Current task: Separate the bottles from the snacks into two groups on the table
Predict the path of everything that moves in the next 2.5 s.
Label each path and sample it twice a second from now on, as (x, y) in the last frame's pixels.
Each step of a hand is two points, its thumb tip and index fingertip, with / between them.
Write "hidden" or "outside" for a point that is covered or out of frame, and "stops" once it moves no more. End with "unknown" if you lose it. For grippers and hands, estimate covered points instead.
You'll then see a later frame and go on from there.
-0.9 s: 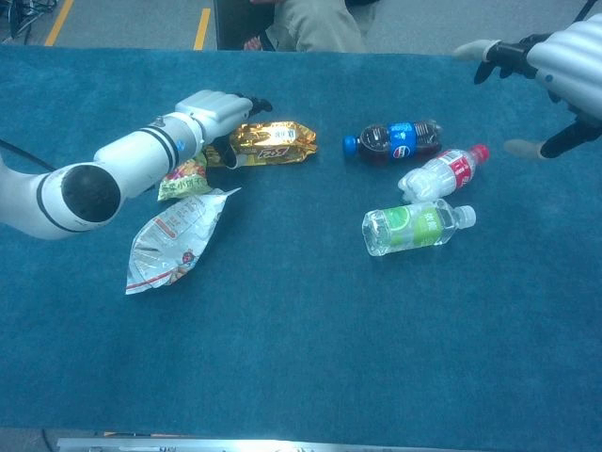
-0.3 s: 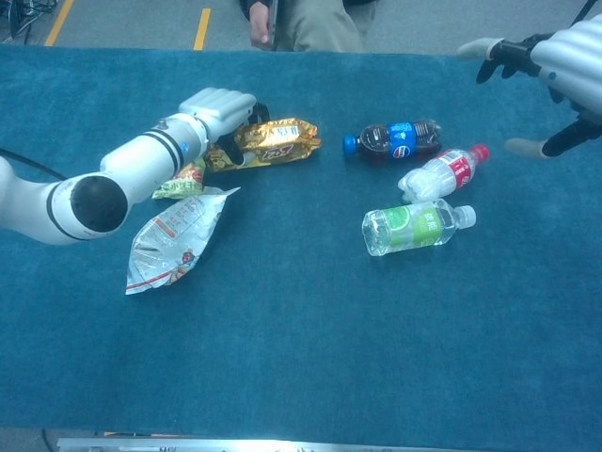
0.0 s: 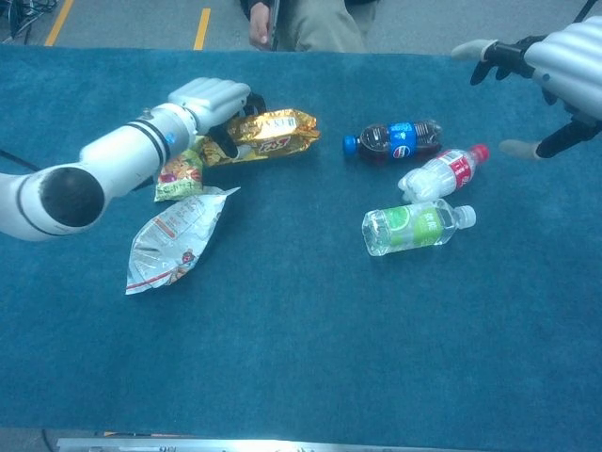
gold foil snack pack: (260, 137) (195, 121) (147, 153) (144, 182) (146, 187) (146, 187)
small green snack bag: (179, 170) (172, 170) (168, 167) stops
left robot hand: (248, 150)/(262, 111) (181, 137)/(198, 93) (134, 168)/(155, 126) (121, 171)/(150, 111) (69, 136)/(87, 55) outside
right robot hand: (501, 146)/(451, 53) (496, 151)/(447, 59) (499, 154)/(450, 62) (534, 142)/(495, 46) outside outside
human hand: (264, 41)/(258, 47) (247, 41)/(240, 47) stops

